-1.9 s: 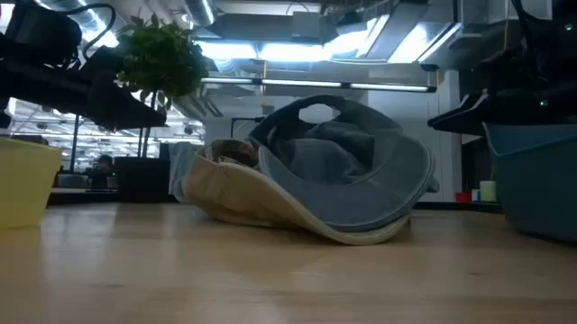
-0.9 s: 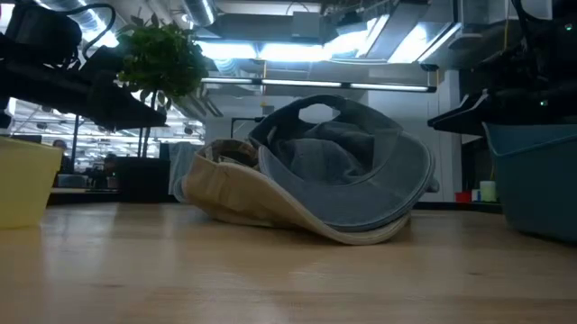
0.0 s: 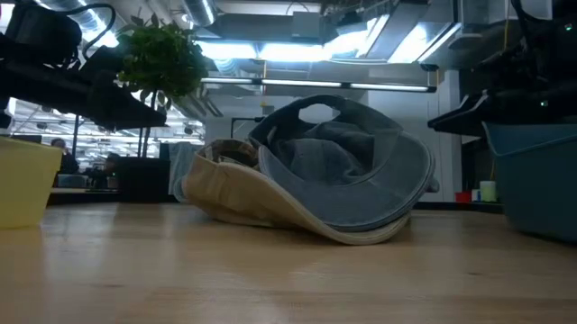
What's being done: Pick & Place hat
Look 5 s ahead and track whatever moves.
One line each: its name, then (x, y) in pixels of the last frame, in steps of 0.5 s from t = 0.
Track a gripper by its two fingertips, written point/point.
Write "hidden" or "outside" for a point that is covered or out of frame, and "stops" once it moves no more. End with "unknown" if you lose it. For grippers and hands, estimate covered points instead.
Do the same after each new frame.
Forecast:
grey baseball cap: (342, 163) (342, 163) (342, 163) (342, 163) (340, 162) (318, 127) (302, 50) (288, 40) (293, 39) (288, 41) (287, 42)
tan baseball cap: (296, 192) (296, 192) (296, 192) (296, 192) (296, 192) (307, 190) (312, 189) stops
robot's left gripper: (163, 124)/(165, 121) (163, 124)/(165, 121) (163, 124)/(165, 121) (163, 124)/(165, 121) (163, 124)/(165, 121) (163, 124)/(165, 121) (163, 124)/(166, 117) (168, 87)/(163, 76) (167, 27)/(156, 29) outside/(203, 18) outside/(243, 10)
robot's right gripper: (434, 132)/(427, 128) (417, 82)/(412, 100) (374, 37)/(369, 63) (352, 106)/(362, 104) (351, 134)/(355, 133) (319, 82)/(320, 82) outside outside outside outside outside

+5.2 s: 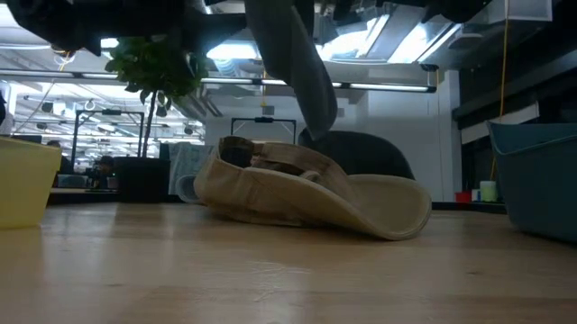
grey baseball cap: (289, 40) (298, 43) (291, 52) (283, 68) (241, 84) (232, 65) (232, 47) (231, 34) (230, 26) (230, 30) (223, 32)
robot's left gripper: outside/(255, 17) outside/(279, 24) (275, 24)/(275, 27) (255, 49)/(255, 51) (214, 54)/(213, 55) (209, 47)/(208, 47) (207, 28)/(208, 28) (209, 15)/(210, 16) outside (208, 17)/(208, 17) (191, 11)/(190, 10)
robot's right gripper: outside outside outside (288, 8)/(290, 11) (290, 15)/(300, 20) outside (232, 1)/(248, 16) (226, 24)/(245, 35) (228, 29)/(244, 39) (244, 42)/(245, 43) (280, 33)/(280, 33)

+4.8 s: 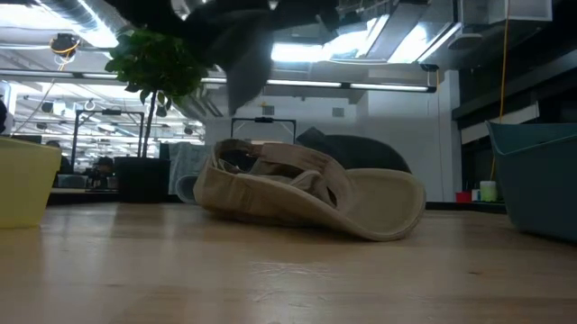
grey baseball cap: (229, 38) (215, 24) (200, 11) (176, 2) (202, 29) (216, 29) (211, 27) (202, 18) (214, 24) (222, 28) (226, 32)
robot's left gripper: (198, 39)/(197, 38) outside outside outside outside outside outside outside outside outside outside
robot's right gripper: (270, 29)/(270, 30) outside outside (273, 27)/(272, 41) outside outside outside/(232, 2) outside/(228, 0) (241, 1)/(241, 1) (245, 6)/(245, 6) (247, 10)/(247, 11)

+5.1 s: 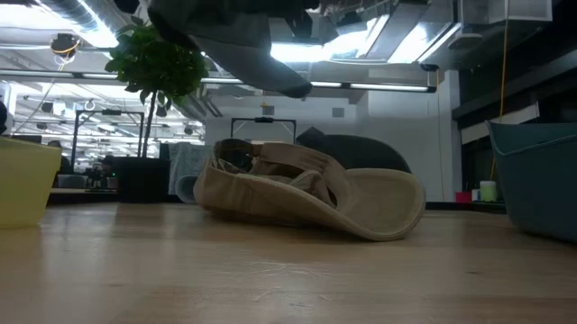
grey baseball cap: (227, 32) (231, 35) (233, 38) (233, 42) (225, 57) (213, 89) (206, 89) (209, 86) (215, 85) (227, 83) (273, 50)
robot's left gripper: outside outside outside outside outside (219, 26)/(219, 27) (215, 27)/(215, 28) (216, 25)/(216, 26) (217, 23)/(217, 25) (215, 10)/(214, 17) (200, 16)/(197, 18)
robot's right gripper: (248, 12)/(248, 13) (248, 13)/(248, 13) (249, 16)/(249, 16) (249, 14)/(250, 18) (249, 13)/(252, 23) (241, 3)/(247, 16) (218, 1)/(228, 10) (219, 28)/(231, 32) (231, 33)/(232, 33) (243, 31)/(243, 31) outside

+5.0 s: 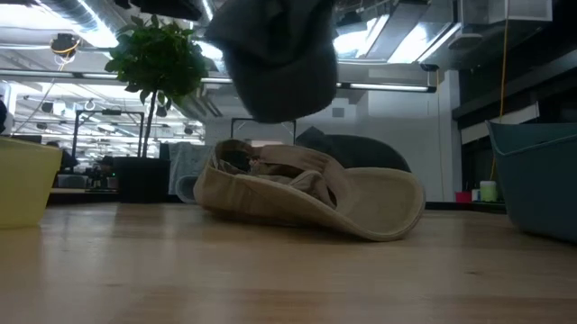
grey baseball cap: (273, 50) (377, 16) (504, 8) (546, 29) (549, 51) (558, 61) (568, 83) hidden hidden hidden hidden
robot's left gripper: (200, 16)/(197, 18) (193, 30)/(189, 31) stops

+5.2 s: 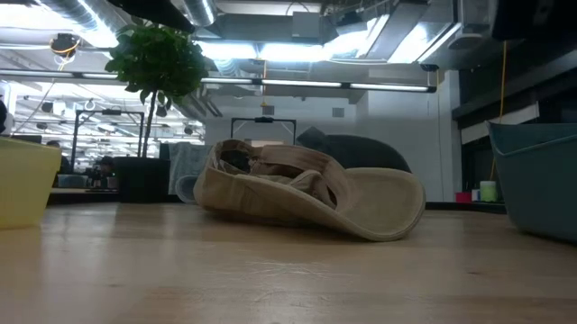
dark navy baseball cap: (353, 167) (353, 167) (353, 167) (353, 167) (353, 167) (353, 167) (353, 167) (354, 167) (355, 167) (350, 165) (342, 162)
robot's left gripper: (193, 30)/(190, 29) (193, 30)/(190, 29) (193, 30)/(190, 29) (193, 30)/(190, 29) (192, 31)/(189, 30) (192, 31)/(188, 31) (189, 35)/(185, 35) (186, 40)/(182, 40) stops
robot's right gripper: outside outside outside outside outside outside (381, 80)/(380, 80) (335, 130)/(340, 128) (335, 139)/(342, 139) (349, 162)/(353, 160) (318, 149)/(318, 149)

